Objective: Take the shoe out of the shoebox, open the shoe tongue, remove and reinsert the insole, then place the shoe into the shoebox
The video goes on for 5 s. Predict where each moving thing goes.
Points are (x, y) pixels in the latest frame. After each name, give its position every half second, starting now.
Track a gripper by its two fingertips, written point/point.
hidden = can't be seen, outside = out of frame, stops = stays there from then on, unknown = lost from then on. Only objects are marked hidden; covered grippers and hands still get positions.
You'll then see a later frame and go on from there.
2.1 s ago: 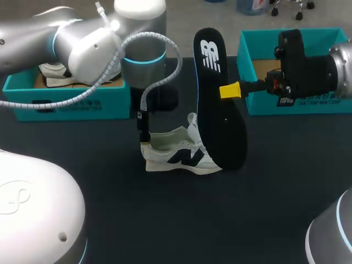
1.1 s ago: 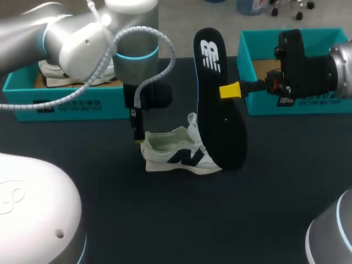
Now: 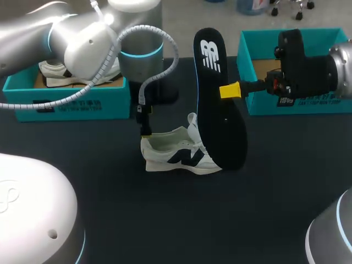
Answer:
white sneaker: (186, 152) (186, 152) (186, 152) (186, 152) (186, 152) (186, 152) (186, 153) (185, 148) (184, 140) (183, 132) (184, 129)
robot's left gripper: (148, 115)/(147, 137) (165, 114)/(163, 135) (180, 117)/(179, 137) (187, 126)/(186, 141) (185, 135)/(185, 139) (185, 140)/(185, 141) (185, 140)/(185, 141) (185, 129)/(184, 130) (186, 122)/(185, 122) (186, 120)/(185, 120) (190, 121)/(188, 120)

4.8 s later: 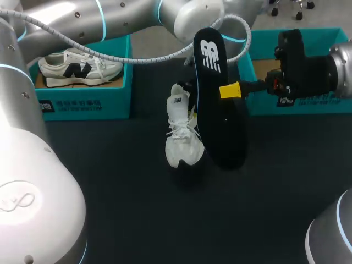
white sneaker: (183, 129) (184, 130) (190, 135) (193, 140) stops
black and blue insole: (218, 101) (218, 101) (218, 101) (218, 101) (218, 101) (218, 101) (218, 101) (218, 99) (228, 73) (228, 56) (229, 51)
robot's left gripper: (189, 119)/(188, 118) (191, 121)/(189, 120) (195, 125)/(194, 124) (200, 132)/(198, 132) (214, 128)/(201, 125) (229, 102)/(202, 103) (237, 77)/(209, 83) (241, 73)/(215, 85) (242, 50)/(219, 70) (229, 42)/(210, 64) (214, 38)/(200, 62)
robot's right gripper: (220, 93)/(220, 93) (220, 93)/(220, 93) (220, 93)/(220, 93) (220, 93)/(220, 93) (220, 93)/(220, 93) (220, 93)/(220, 93) (220, 93)/(220, 93) (220, 93)/(220, 93) (234, 60)/(234, 61) (234, 44)/(234, 44) (233, 38)/(233, 38)

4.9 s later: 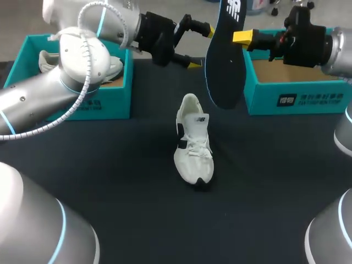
black and blue insole: (227, 52) (239, 48) (239, 46) (232, 47) (226, 48) (219, 50) (218, 49) (217, 48) (216, 47) (216, 47) (213, 43)
robot's left gripper: (217, 40)/(202, 63) (208, 34)/(198, 57) (209, 36)/(204, 59) (216, 43)/(215, 58) (218, 49)/(218, 54) (216, 50)/(216, 52) (214, 48)/(214, 49) (213, 48)/(213, 49) (213, 48)/(213, 49) (213, 48)/(213, 49) (210, 40)/(210, 42)
robot's right gripper: (233, 38)/(233, 38) (244, 37)/(244, 37) (243, 33)/(243, 33) (229, 36)/(229, 36) (222, 38)/(222, 39) (226, 25)/(227, 39) (259, 28)/(259, 54) (267, 28)/(267, 54) (279, 36)/(277, 60) (284, 34)/(282, 58) (285, 34)/(283, 58)

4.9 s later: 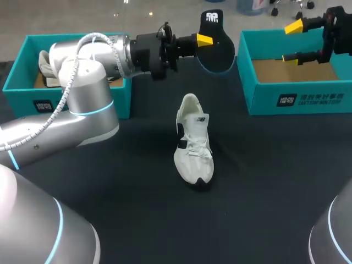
black and blue insole: (215, 43) (207, 39) (202, 35) (201, 34) (200, 37) (200, 39) (200, 40) (201, 48) (205, 59) (210, 65) (216, 67)
robot's left gripper: (211, 43)/(212, 44) (203, 37)/(203, 39) (199, 36)/(199, 38) (197, 32)/(197, 34) (198, 32)/(198, 33) (196, 34)/(196, 34) (196, 32)/(196, 32) (195, 41)/(195, 40) (200, 54)/(200, 53) (207, 56)/(206, 54) (213, 58)/(213, 56)
robot's right gripper: (285, 34)/(282, 58) (285, 34)/(283, 58) (285, 34)/(282, 58) (285, 34)/(282, 58) (285, 33)/(282, 58) (285, 33)/(282, 58) (285, 33)/(282, 58) (285, 33)/(282, 58) (279, 33)/(282, 54) (257, 31)/(274, 48) (239, 35)/(265, 46)

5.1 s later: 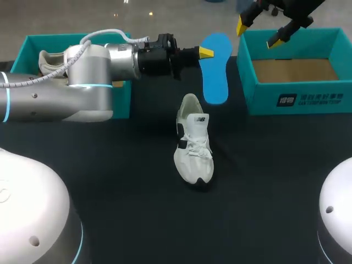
robot's right gripper: (239, 35)/(266, 45) (219, 42)/(252, 48) (209, 44)/(243, 45) (202, 42)/(237, 40) (199, 44)/(234, 41) (197, 41)/(233, 41) (212, 31)/(244, 38) (231, 29)/(254, 44) (235, 28)/(252, 47) (248, 29)/(259, 49) (256, 41)/(261, 63)

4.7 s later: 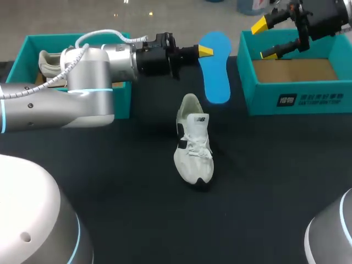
black and blue insole: (216, 66) (214, 64) (213, 63) (212, 59) (206, 42) (205, 38) (205, 35) (206, 31) (207, 35) (206, 42) (206, 40)
robot's left gripper: (212, 56)/(212, 54) (212, 54)/(212, 52) (210, 52)/(210, 50) (210, 49)/(210, 48) (204, 34)/(204, 34) (203, 33)/(203, 33) (202, 38)/(202, 39) (204, 29)/(204, 31) (203, 37)/(203, 39) (201, 45)/(201, 47) (203, 43)/(203, 45)
robot's right gripper: (252, 33)/(260, 55) (256, 42)/(260, 65) (256, 42)/(260, 65) (256, 42)/(260, 65) (256, 42)/(260, 65) (256, 42)/(261, 65) (256, 42)/(260, 65) (256, 42)/(260, 65) (256, 42)/(260, 65) (256, 42)/(260, 65) (252, 38)/(255, 62)

